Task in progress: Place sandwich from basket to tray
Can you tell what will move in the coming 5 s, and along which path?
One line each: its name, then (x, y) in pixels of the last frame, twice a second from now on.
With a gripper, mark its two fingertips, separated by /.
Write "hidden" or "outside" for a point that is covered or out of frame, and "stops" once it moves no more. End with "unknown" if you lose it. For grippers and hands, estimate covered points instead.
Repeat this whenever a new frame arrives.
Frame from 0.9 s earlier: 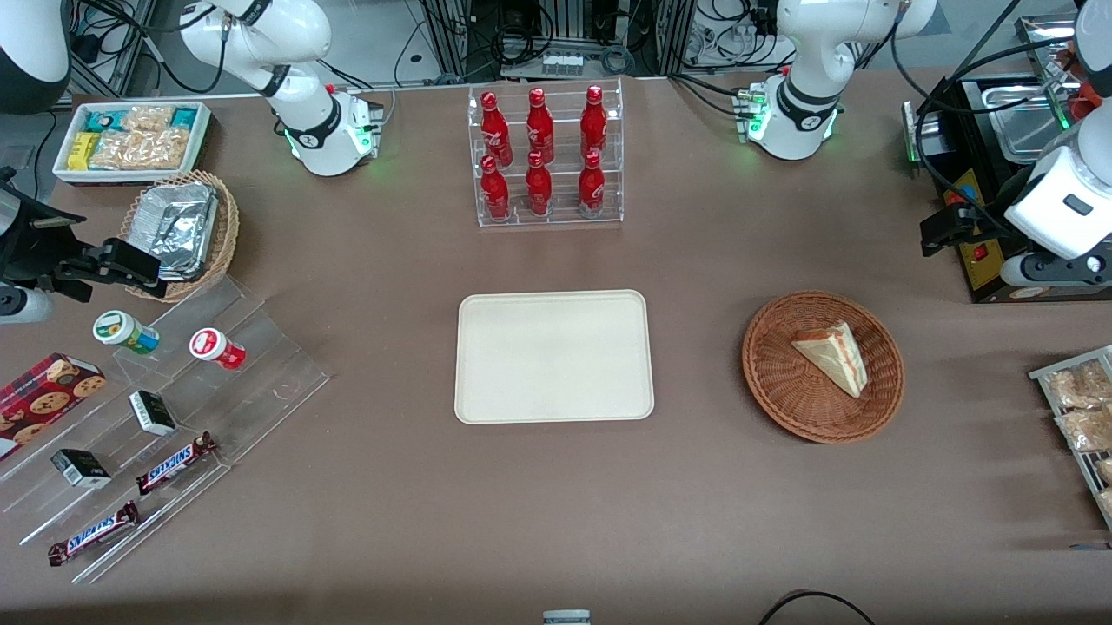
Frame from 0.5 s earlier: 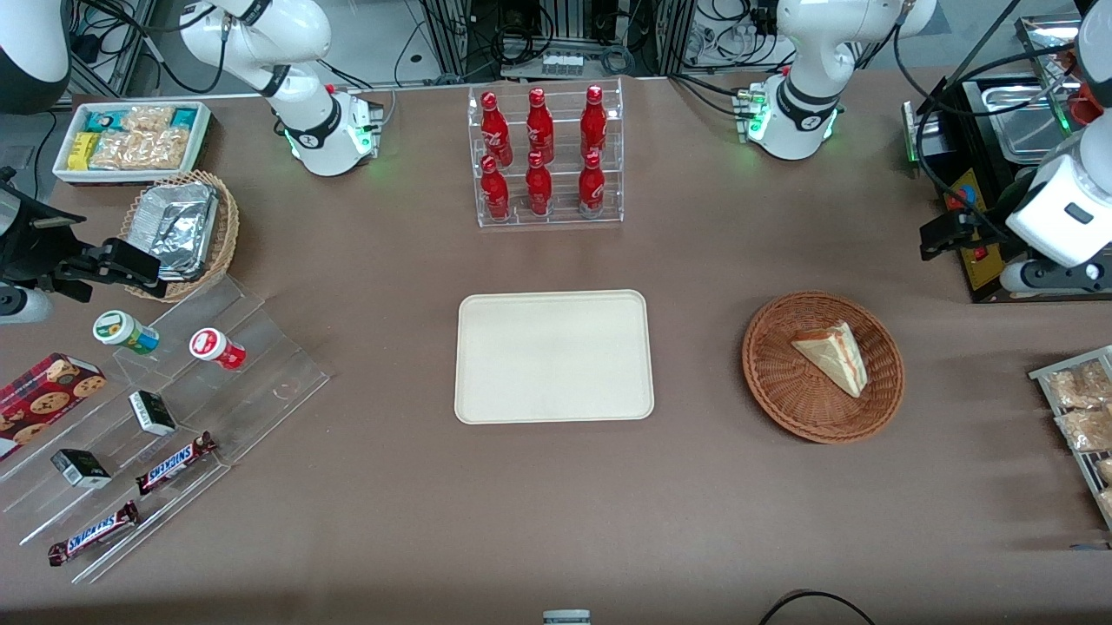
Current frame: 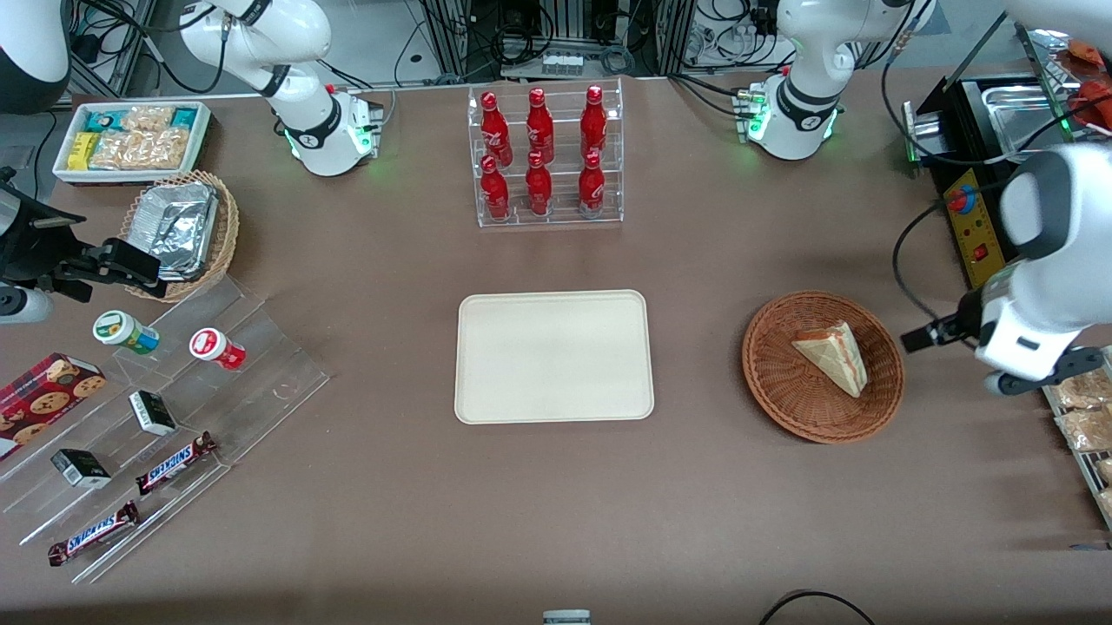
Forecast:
triangular sandwich: (834, 356) (834, 356) (834, 356) (834, 356) (807, 356) (732, 356) (656, 356) (597, 356) (576, 358) (556, 359) (549, 359)
gripper: (908, 344)/(963, 325) (866, 367)/(898, 333) (856, 364)/(880, 327) (822, 360)/(849, 326) (826, 358)/(840, 340) (824, 333)/(830, 328) (668, 310)/(676, 307) (570, 335)/(578, 333) (550, 341)/(558, 340) (538, 345)/(558, 343) (552, 350)/(604, 338)

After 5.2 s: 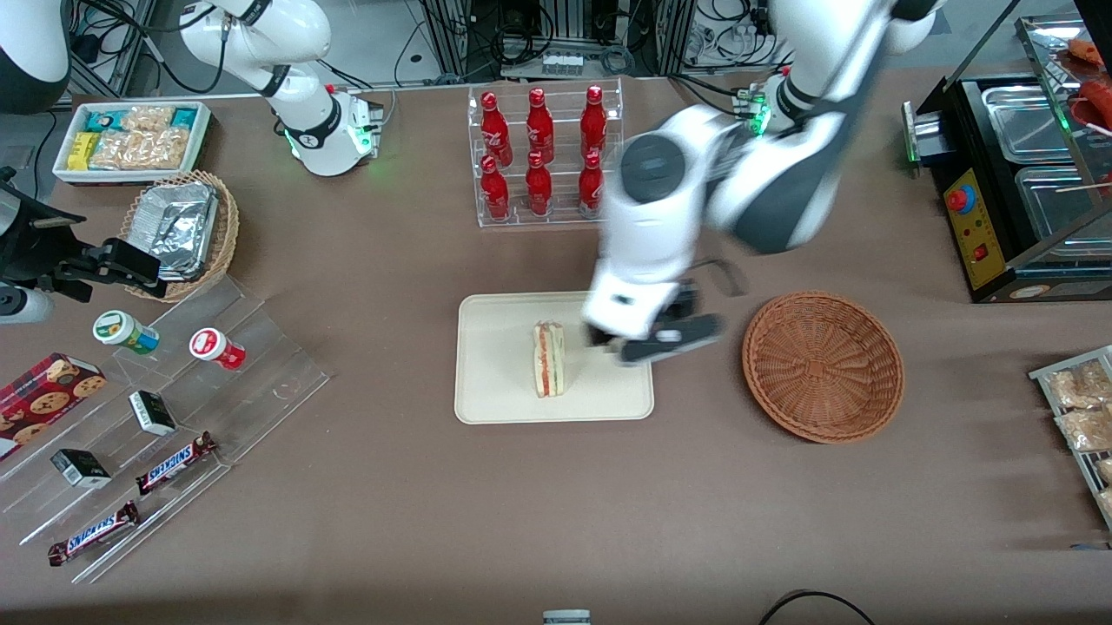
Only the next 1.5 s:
gripper: (615, 348)/(672, 329) (784, 333)/(849, 319) (875, 293)/(943, 290) (902, 269)/(969, 271)

